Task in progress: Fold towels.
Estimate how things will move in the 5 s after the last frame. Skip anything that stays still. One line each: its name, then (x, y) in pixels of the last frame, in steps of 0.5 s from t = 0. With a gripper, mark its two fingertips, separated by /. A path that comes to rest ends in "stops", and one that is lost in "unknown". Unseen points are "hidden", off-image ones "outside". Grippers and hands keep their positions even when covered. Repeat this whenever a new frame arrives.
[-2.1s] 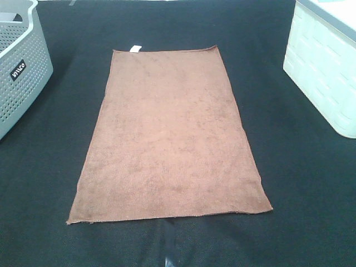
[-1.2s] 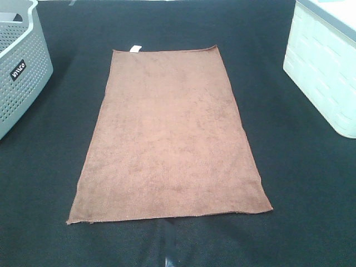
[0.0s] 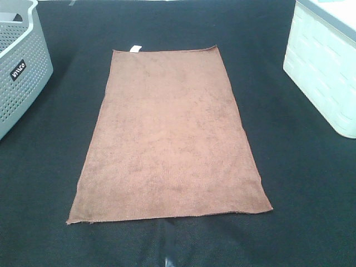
left gripper: outside outside outside outside outside outside (62, 164)/(31, 189) (84, 190)/(56, 211) (103, 179)/(78, 200) (106, 188)/(95, 197) (96, 194)/(93, 198)
right gripper: outside outside outside outside outside outside (288, 172)/(322, 182) (260, 176)/(289, 188) (232, 178)/(261, 189) (231, 183)/(244, 189) (242, 190)/(246, 193)

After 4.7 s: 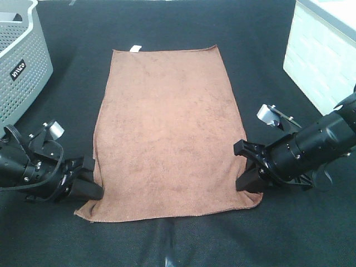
brown towel: (169, 140) (167, 142) (165, 164) (165, 155) (165, 124) (166, 103) (167, 93) (167, 94) stops
left gripper: (103, 192)/(100, 197) (92, 194)/(90, 198) (75, 219)/(72, 225) (78, 188)/(75, 193) (96, 118)/(93, 122) (110, 70)/(108, 72) (118, 52)/(116, 55) (120, 58)/(115, 62) (129, 61)/(109, 70) (119, 72)/(98, 83) (108, 82)/(86, 97)
right gripper: (236, 186)/(241, 190) (245, 192)/(249, 195) (258, 223)/(261, 228) (253, 190)/(256, 194) (237, 112)/(240, 115) (229, 66)/(232, 68) (225, 56)/(228, 58) (220, 65)/(227, 67) (215, 62)/(238, 68) (222, 73)/(246, 81) (228, 84)/(254, 93)

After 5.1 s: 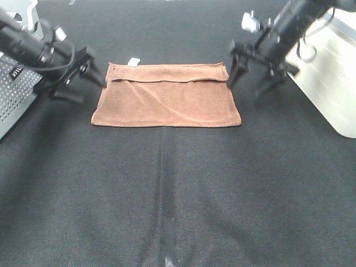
brown towel: (167, 96) (167, 96) (167, 96) (168, 97) (165, 118) (163, 117) (161, 99) (163, 99) (164, 100) (164, 100) (159, 96)
left gripper: (106, 85)/(83, 101) (106, 100)/(81, 114) (119, 109)/(97, 117) (109, 123)/(105, 125) (94, 148)/(91, 150) (89, 132)/(86, 134) (92, 87)/(89, 90) (106, 87)/(103, 89) (120, 86)/(90, 98) (121, 90)/(92, 104) (121, 76)/(100, 86)
right gripper: (230, 87)/(256, 97) (227, 107)/(255, 115) (219, 114)/(241, 118) (229, 120)/(233, 121) (239, 143)/(242, 144) (237, 129)/(240, 130) (227, 91)/(230, 92) (228, 95)/(230, 95) (216, 87)/(246, 95) (216, 86)/(247, 94) (216, 77)/(248, 85)

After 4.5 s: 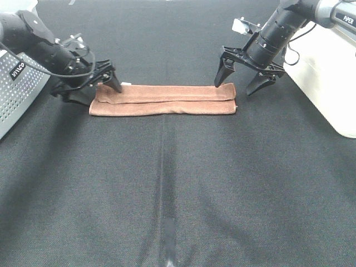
brown towel: (164, 100) (158, 96) (153, 91) (151, 88) (164, 94) (173, 98) (174, 98) stops
left gripper: (121, 91)/(92, 104) (121, 75)/(101, 85) (121, 60)/(110, 65) (129, 48)/(123, 52) (170, 51)/(150, 64) (178, 40)/(148, 59) (135, 23)/(105, 44) (126, 39)/(97, 56) (119, 38)/(90, 51) outside outside
right gripper: (216, 86)/(248, 94) (216, 76)/(248, 84) (216, 66)/(248, 75) (216, 57)/(248, 67) (214, 55)/(245, 66) (199, 47)/(228, 62) (173, 49)/(199, 68) (180, 73)/(206, 87) (198, 53)/(228, 66) outside outside

